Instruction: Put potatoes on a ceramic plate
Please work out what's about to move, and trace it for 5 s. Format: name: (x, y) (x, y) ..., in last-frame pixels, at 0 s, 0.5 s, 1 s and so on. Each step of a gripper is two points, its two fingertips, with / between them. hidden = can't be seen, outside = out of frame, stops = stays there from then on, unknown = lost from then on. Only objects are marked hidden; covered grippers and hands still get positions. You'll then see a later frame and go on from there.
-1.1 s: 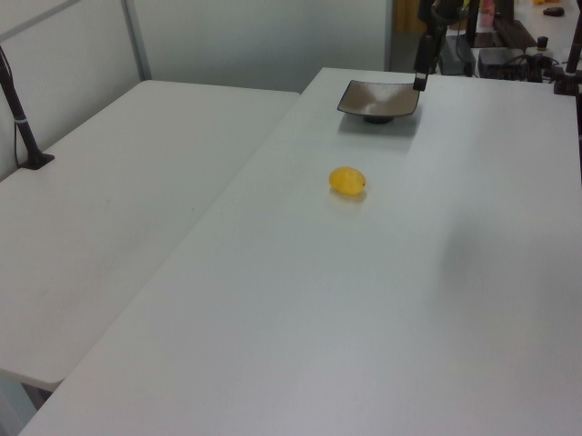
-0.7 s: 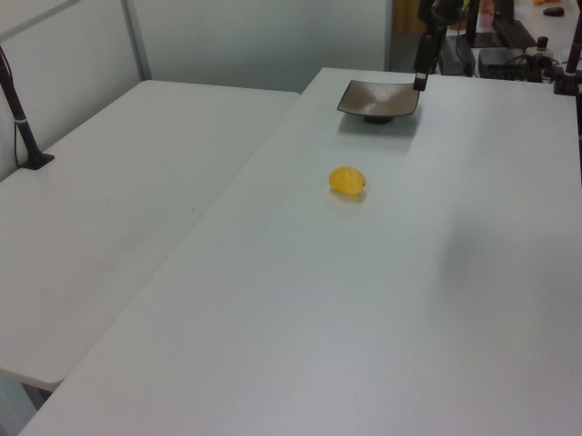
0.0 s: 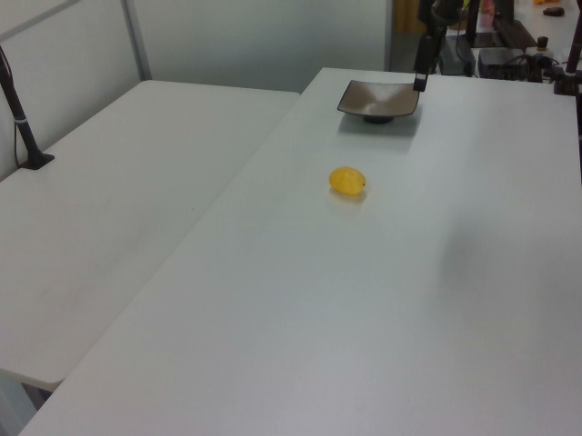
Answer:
yellow potato: (347, 181) (347, 181) (347, 181) (347, 181) (347, 181) (347, 181) (347, 181) (347, 181) (347, 181) (345, 172) (354, 124)
gripper: (427, 73)/(418, 90) (424, 80)/(414, 96) (401, 74)/(381, 85) (384, 85)/(355, 94) (367, 126)/(339, 137) (360, 153)/(333, 165) (359, 165)/(333, 178) (360, 172)/(334, 186) (356, 181)/(339, 191) (354, 175)/(337, 185) (361, 123)/(345, 132)

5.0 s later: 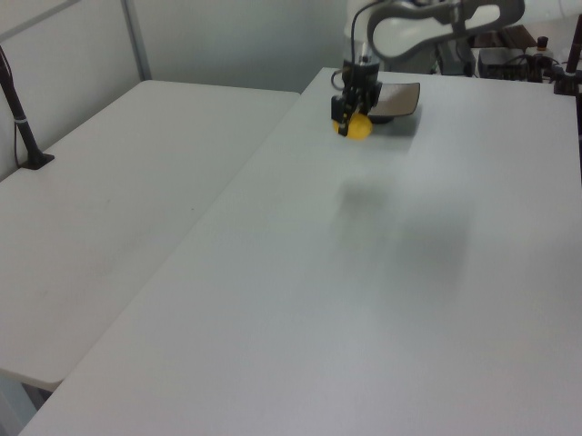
yellow potato: (353, 125) (389, 77) (410, 66) (404, 60) (389, 62) (384, 77) (382, 90) (378, 99) stops
gripper: (360, 126)/(344, 135) (392, 77)/(381, 86) (410, 68)/(408, 77) (403, 60)/(400, 71) (387, 58)/(383, 72) (384, 74)/(379, 88) (384, 84)/(377, 100) (384, 77)/(376, 98) (389, 53)/(380, 73) (439, 24)/(433, 38) (464, 25)/(452, 36)

